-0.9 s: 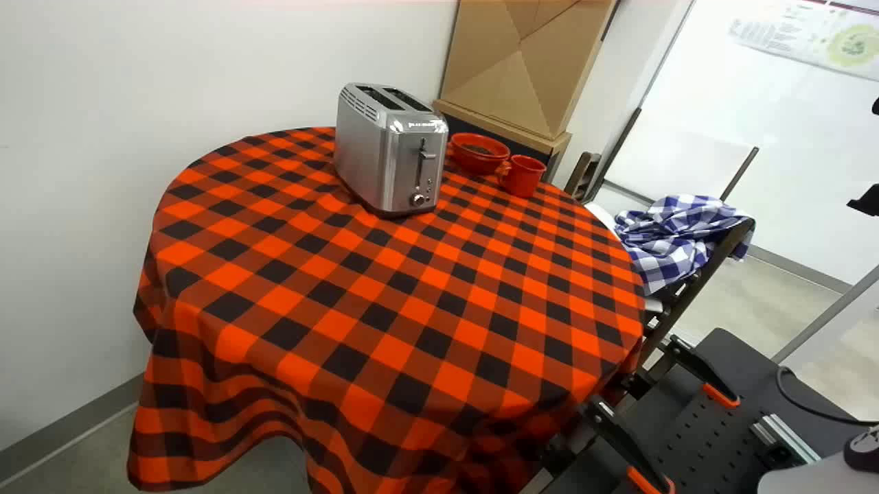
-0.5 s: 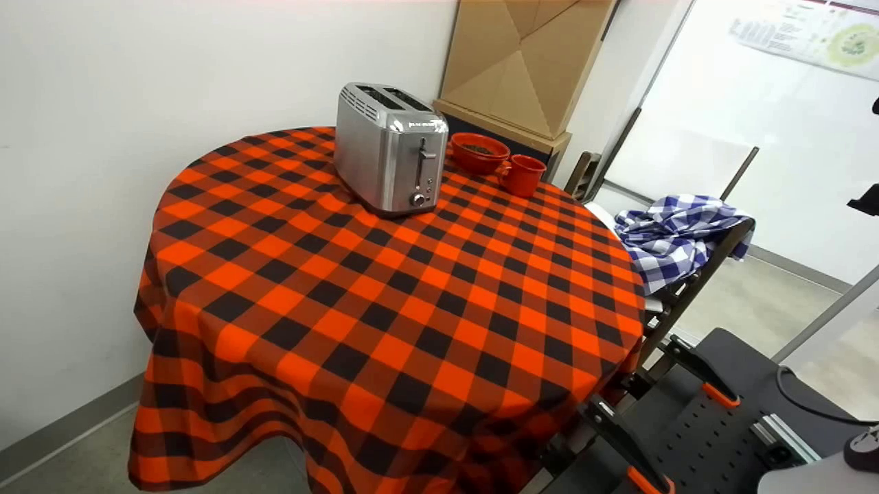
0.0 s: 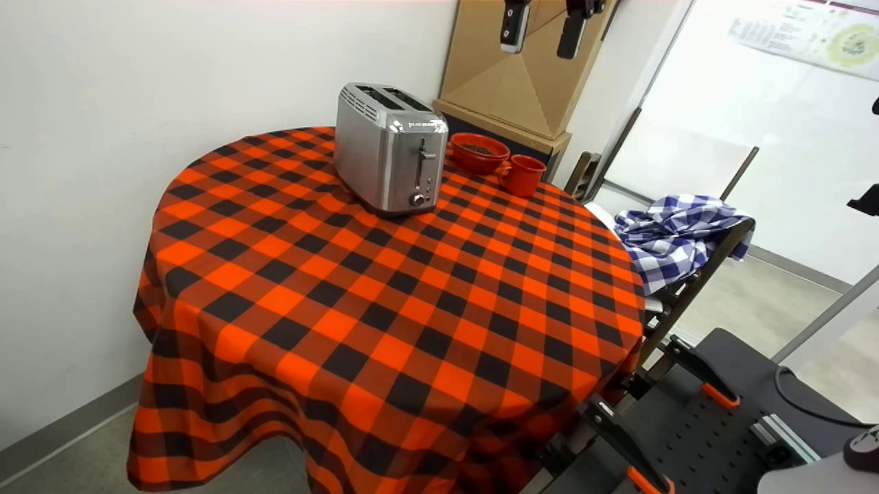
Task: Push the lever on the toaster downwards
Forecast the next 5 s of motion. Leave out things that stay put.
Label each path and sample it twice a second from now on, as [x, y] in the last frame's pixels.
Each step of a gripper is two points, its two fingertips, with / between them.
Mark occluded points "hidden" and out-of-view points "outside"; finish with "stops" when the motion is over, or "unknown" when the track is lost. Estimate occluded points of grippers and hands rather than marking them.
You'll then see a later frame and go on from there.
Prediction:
toaster lever: [429, 155] [429, 155] [429, 155] [429, 155] [429, 155] [429, 155] [429, 155] [429, 159] [427, 169] [425, 187] [416, 188]
black robot gripper: [510, 51]/[564, 56] [476, 103]/[523, 95] [453, 121]/[474, 117] [424, 128]/[433, 127] [406, 133]/[412, 133] [410, 138]/[417, 138] [422, 147]/[429, 147] [432, 156]/[439, 156] [426, 165]/[433, 165] [423, 184]/[430, 184] [395, 182]/[416, 185]

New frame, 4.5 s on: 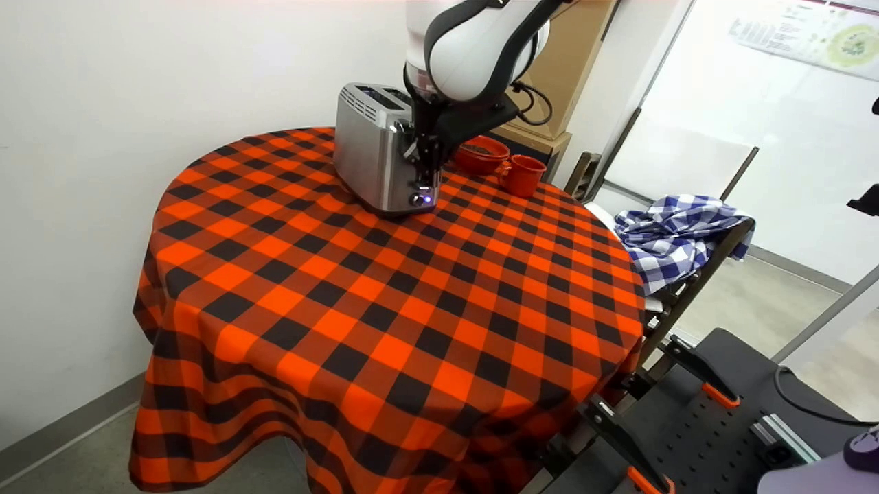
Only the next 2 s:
toaster lever: [424, 188] [416, 188] [407, 188] stops
black robot gripper: [423, 185]/[430, 185] [393, 181]/[414, 185] [364, 177]/[399, 184] [370, 171]/[419, 179] [401, 163]/[463, 171]

